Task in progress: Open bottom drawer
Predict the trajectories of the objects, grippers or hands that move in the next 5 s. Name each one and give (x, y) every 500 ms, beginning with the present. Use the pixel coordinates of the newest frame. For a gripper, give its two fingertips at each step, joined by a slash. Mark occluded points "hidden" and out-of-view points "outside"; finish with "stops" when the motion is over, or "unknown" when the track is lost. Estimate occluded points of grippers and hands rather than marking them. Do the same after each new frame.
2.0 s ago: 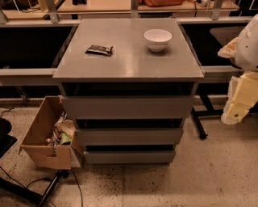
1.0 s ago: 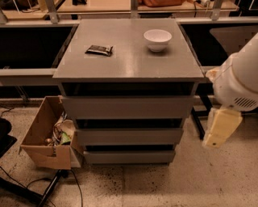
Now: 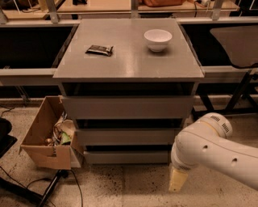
robot gripper: (173, 191)/(174, 134) (170, 191)/(174, 138) (165, 189)/(168, 140) (157, 186)/(160, 143) (153, 188)/(154, 150) (151, 188)/(153, 150) (150, 188)/(152, 151) (150, 184)/(151, 149) (151, 180)/(151, 147) (152, 174)/(151, 148) (152, 163)/(151, 154)

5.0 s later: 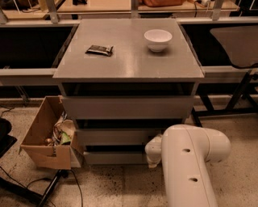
grey bottom drawer: (129, 156) (129, 159) (129, 159) (129, 156) (129, 156) (129, 157) (129, 159) (129, 160) (129, 162) stops
robot gripper: (152, 163)/(151, 154) (152, 170)/(152, 153) (153, 179)/(152, 149) (153, 180)/(152, 148) (151, 178)/(150, 148) (151, 176)/(150, 150) (151, 171)/(151, 155) (152, 167)/(151, 161) (152, 169)/(151, 164) (152, 171)/(152, 166) (153, 173)/(153, 167)

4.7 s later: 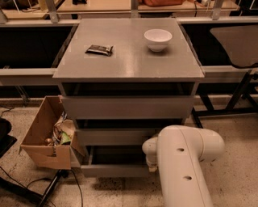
grey bottom drawer: (129, 163) (130, 164) (130, 165) (130, 166) (129, 168) (130, 170) (130, 172) (130, 172) stops
robot gripper: (152, 171)/(152, 166) (154, 173)/(153, 168) (155, 175)/(154, 170) (156, 177)/(156, 172) (158, 181)/(157, 176) (160, 186)/(160, 180) (163, 189)/(162, 183) (164, 191)/(164, 185) (165, 193)/(165, 187) (166, 197)/(166, 185) (167, 203)/(166, 180)

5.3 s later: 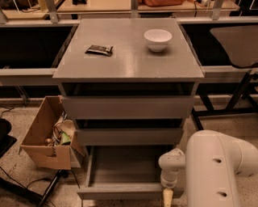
grey bottom drawer: (130, 174) (130, 174) (130, 175) (130, 178) (130, 180) (130, 181) stops
robot gripper: (167, 205)/(166, 176) (167, 205)/(166, 182) (168, 205)/(166, 188) (168, 205)/(167, 194) (169, 205)/(168, 199) (169, 205)/(168, 202) (168, 205)/(167, 203) (170, 205)/(169, 203) (172, 205)/(171, 204) stops

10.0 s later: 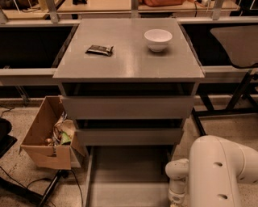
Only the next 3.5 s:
robot gripper: (174, 205)/(173, 205) (175, 205)/(174, 205) (175, 205)/(174, 205) (174, 205)/(173, 204) (174, 205)/(173, 197) (173, 205)/(171, 190) stops

